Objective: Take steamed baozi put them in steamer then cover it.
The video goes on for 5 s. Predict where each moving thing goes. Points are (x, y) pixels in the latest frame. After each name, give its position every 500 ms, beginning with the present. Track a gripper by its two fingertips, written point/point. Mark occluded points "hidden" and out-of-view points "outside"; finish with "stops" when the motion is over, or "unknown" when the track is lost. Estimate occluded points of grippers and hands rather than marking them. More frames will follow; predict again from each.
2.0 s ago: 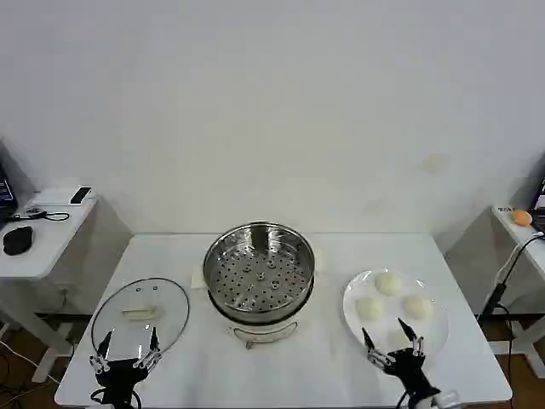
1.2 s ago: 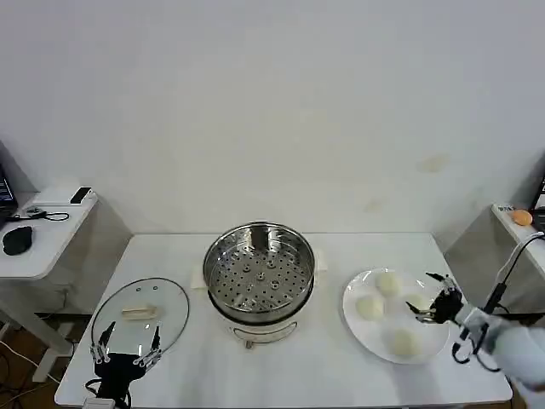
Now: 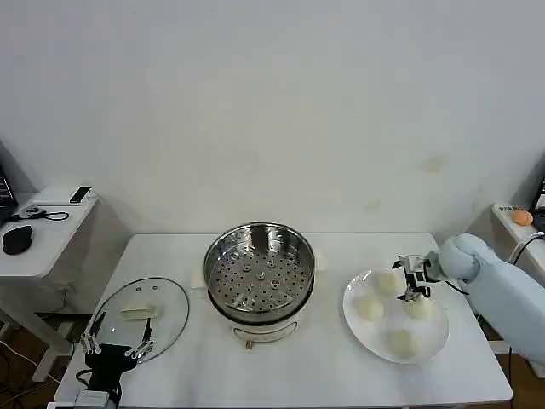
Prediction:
white baozi: (388, 284) (388, 284) (388, 284) (383, 257) (366, 229) (305, 206) (269, 229) (260, 241) (258, 244) stops
robot's left gripper: (111, 310)/(150, 315) (110, 310)/(149, 315) (108, 312)/(147, 316) (107, 310)/(146, 315) (108, 308)/(147, 313) (100, 305)/(140, 310) (90, 308)/(131, 312) (86, 310)/(127, 313) (84, 310)/(126, 313) (84, 310)/(125, 313) (87, 304)/(129, 309)
robot's right gripper: (392, 299)/(388, 273) (387, 297)/(383, 273) (389, 296)/(385, 277) (391, 283)/(387, 264) (360, 232)/(356, 211) (296, 221)/(286, 200) (273, 244)/(255, 229) (266, 254)/(247, 244) (267, 256)/(244, 247) (267, 251)/(242, 240) (295, 227)/(272, 209)

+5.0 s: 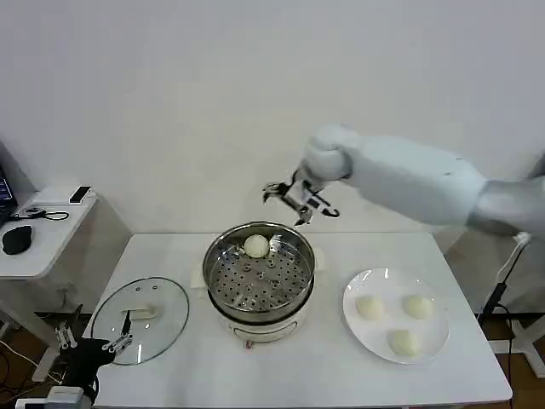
white baozi: (370, 308) (370, 308) (370, 308) (370, 308) (370, 308) (370, 306) (372, 288) (345, 239) (272, 233) (235, 258) (227, 267)
robot's left gripper: (87, 304)/(129, 309) (98, 290)/(138, 296) (102, 287)/(142, 295) (101, 288)/(140, 295) (96, 288)/(136, 296) (96, 288)/(136, 295) (96, 286)/(137, 293) (98, 280)/(138, 288) (93, 276)/(133, 283) stops
robot's right gripper: (295, 227)/(272, 209) (357, 257)/(341, 231) (384, 307)/(372, 279) (387, 322)/(377, 295) (371, 321)/(363, 297) (369, 319)/(363, 300) (371, 300)/(365, 280) (341, 252)/(334, 230) (268, 252)/(263, 229) (231, 275)/(228, 254) (223, 284)/(221, 258)

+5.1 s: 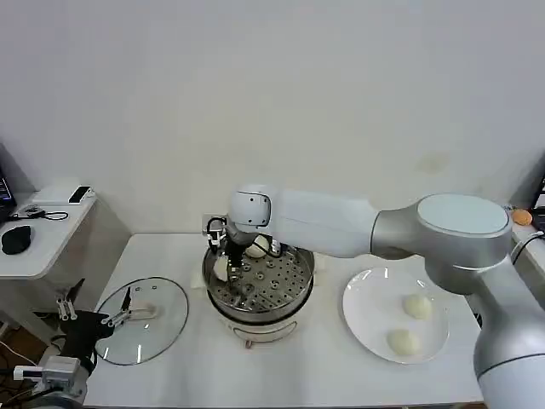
white baozi: (404, 343) (404, 343) (404, 343) (404, 343) (404, 343) (405, 342) (406, 342) (407, 341) (408, 335) (401, 299) (361, 249)
robot's left gripper: (89, 276)/(130, 283) (90, 275)/(131, 283) (100, 275)/(139, 282) (112, 280)/(150, 289) (119, 285)/(156, 294) (116, 288)/(154, 296) (116, 288)/(153, 296) (118, 286)/(155, 295) (118, 285)/(155, 294) (118, 283)/(155, 292) (114, 282)/(152, 291)
robot's right gripper: (224, 285)/(221, 258) (244, 271)/(239, 244) (309, 262)/(301, 233) (371, 305)/(361, 275) (421, 351)/(409, 319) (416, 356)/(404, 326) (411, 360)/(401, 332) (410, 359)/(401, 335) (411, 351)/(403, 329) (405, 313)/(398, 291) (361, 255)/(354, 233)

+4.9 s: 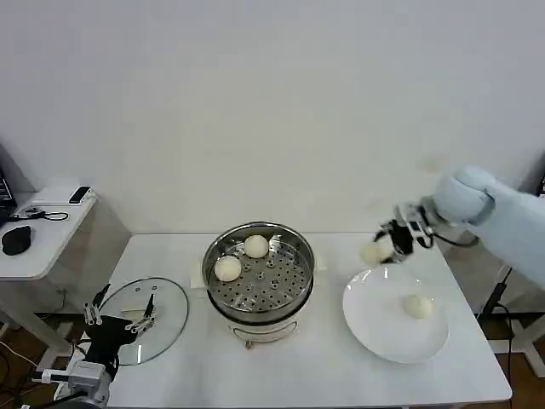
white baozi: (375, 252) (307, 239) (281, 265) (255, 291) (251, 297) stops
robot's left gripper: (116, 282)/(154, 291) (106, 284)/(145, 291) (95, 287)/(135, 294) (91, 287)/(131, 294) (91, 288)/(132, 294) (91, 286)/(131, 292) (98, 282)/(138, 290) (114, 282)/(152, 291) (115, 285)/(152, 295) (110, 286)/(148, 296) (108, 287)/(146, 296)
robot's right gripper: (374, 264)/(368, 243) (309, 251)/(299, 230) (264, 290)/(248, 272) (258, 309)/(239, 293) (262, 311)/(237, 293) (266, 286)/(243, 265) (320, 257)/(304, 232) (400, 290)/(388, 263) (434, 321)/(423, 294) (431, 325)/(422, 299) (420, 323)/(413, 298)

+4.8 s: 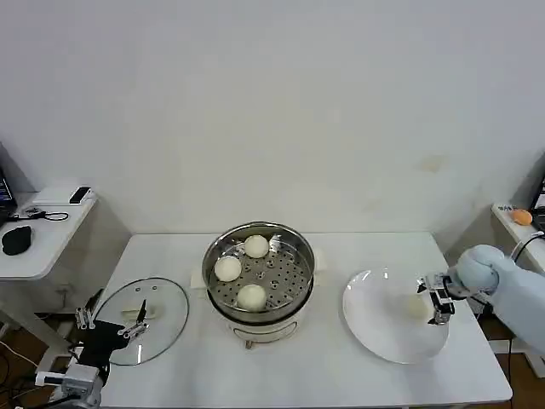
white baozi: (417, 307) (417, 307) (419, 301) (395, 263) (336, 245) (291, 248) (280, 255) (281, 261) (282, 266) stops
robot's left gripper: (109, 287)/(146, 296) (109, 287)/(147, 296) (110, 287)/(147, 296) (115, 283)/(152, 293) (118, 279)/(155, 289) (114, 281)/(152, 290) (114, 281)/(151, 290) (114, 281)/(152, 290) (112, 281)/(150, 290) stops
robot's right gripper: (424, 324)/(416, 298) (420, 321)/(414, 301) (421, 317)/(415, 297) (398, 278)/(394, 257) (333, 252)/(329, 229) (284, 261)/(282, 239) (279, 276)/(278, 255) (281, 283)/(280, 258) (279, 273)/(278, 246) (272, 255)/(275, 226) (277, 225)/(295, 198)

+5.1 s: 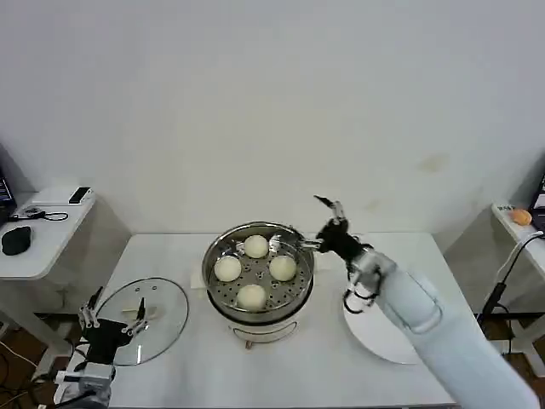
glass lid with cream handle: (141, 321) (141, 321) (141, 321) (141, 321) (141, 321) (135, 315) (129, 310) (121, 301) (126, 276) (158, 262) (200, 265)
robot's left gripper: (109, 285)/(146, 293) (112, 298)/(140, 313) (130, 301)/(142, 320) (138, 298)/(145, 317) (138, 290)/(143, 309) (137, 295)/(137, 295) (136, 292)/(136, 292) (124, 277)/(124, 277) (124, 250)/(124, 250) (151, 232)/(151, 232) (195, 236)/(195, 236)
robot's right gripper: (288, 221)/(310, 195) (378, 241)/(412, 231) (432, 275)/(471, 273) (449, 291)/(489, 291) (452, 298)/(493, 299) (450, 301)/(491, 302) (444, 301)/(484, 301) (439, 301)/(479, 300) (430, 306)/(468, 304) (413, 311)/(449, 307) (393, 317)/(427, 312)

